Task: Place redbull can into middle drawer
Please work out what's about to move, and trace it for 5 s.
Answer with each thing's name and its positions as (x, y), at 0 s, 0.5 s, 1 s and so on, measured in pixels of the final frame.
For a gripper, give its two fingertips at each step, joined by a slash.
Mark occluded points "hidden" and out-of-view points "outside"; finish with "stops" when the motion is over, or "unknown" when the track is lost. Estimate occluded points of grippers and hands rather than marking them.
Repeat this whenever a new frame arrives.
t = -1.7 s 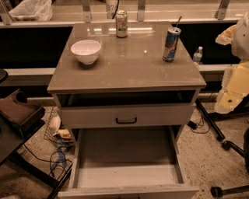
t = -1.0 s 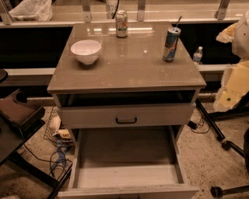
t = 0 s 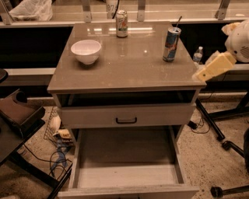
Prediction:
blue and silver Red Bull can: (171, 44) (171, 44) (171, 44) (171, 44) (171, 44) (171, 44) (171, 44) (172, 44) (171, 44) (173, 43) (179, 43)
robot gripper: (196, 79)/(198, 70) (188, 70)/(192, 62) (184, 66)/(188, 58) (179, 63)/(184, 55) (169, 57)/(177, 48) (164, 53)/(173, 46) (163, 48)/(171, 40) (164, 42)/(171, 36) (164, 41)/(170, 37) (165, 40)/(171, 36) (170, 40)/(176, 35)

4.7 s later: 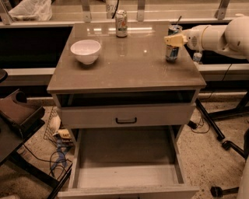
blue and silver Red Bull can: (174, 43) (181, 43) (189, 43) (199, 49) (209, 74) (206, 87) (194, 103) (178, 120) (163, 136) (149, 150) (136, 157)
robot gripper: (166, 40)/(171, 36) (172, 40)/(178, 35) (178, 41)/(184, 34) (187, 48)/(193, 38) (198, 73)/(205, 60) (197, 86)/(204, 73) (186, 104)/(192, 90) (170, 124)/(175, 109) (155, 140)/(160, 125) (142, 155)/(145, 140) (129, 162)/(132, 147)

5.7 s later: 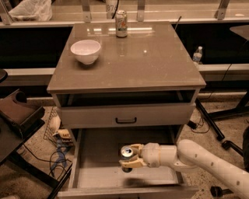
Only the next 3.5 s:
blue and silver Red Bull can: (127, 158) (120, 153) (114, 150) (110, 153) (108, 156) (107, 155) (106, 154) (106, 153)
robot gripper: (120, 162)/(123, 149) (114, 158)/(117, 145) (108, 157)/(110, 143) (105, 160)/(107, 147) (103, 163)/(105, 150) (102, 162)/(104, 148) (101, 160)/(103, 147) (103, 169)/(105, 140)

